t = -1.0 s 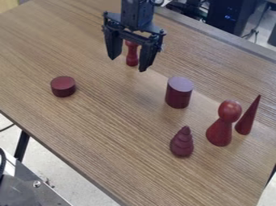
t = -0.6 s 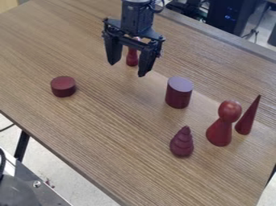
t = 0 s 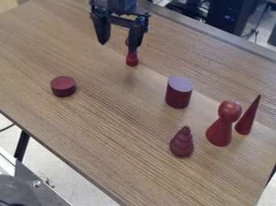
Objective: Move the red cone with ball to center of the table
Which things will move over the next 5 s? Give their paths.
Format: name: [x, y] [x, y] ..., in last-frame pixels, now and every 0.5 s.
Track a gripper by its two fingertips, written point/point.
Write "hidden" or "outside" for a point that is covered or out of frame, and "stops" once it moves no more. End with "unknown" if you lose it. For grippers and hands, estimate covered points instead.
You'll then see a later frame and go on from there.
small red wooden pawn: [132, 51] [132, 51] [132, 51] [128, 51] [123, 48] [146, 43] [152, 62] [129, 96] [126, 111] [144, 105] [148, 103]
black robot gripper: [103, 44]/[132, 52] [111, 41]/[139, 48] [115, 45]/[141, 52] [118, 53]/[136, 57] [114, 50]/[132, 55] [136, 45]/[156, 54] [141, 64]/[162, 73] [117, 99]/[140, 107] [116, 114]/[137, 122] [134, 107]/[154, 116] [138, 105]/[157, 114]

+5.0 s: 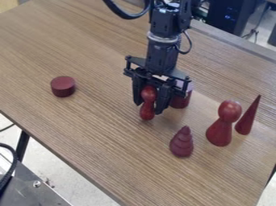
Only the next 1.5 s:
black robot gripper: [138, 105]/[157, 114] [128, 89]/[152, 98] [118, 73]/[147, 82] [108, 58]/[142, 66]

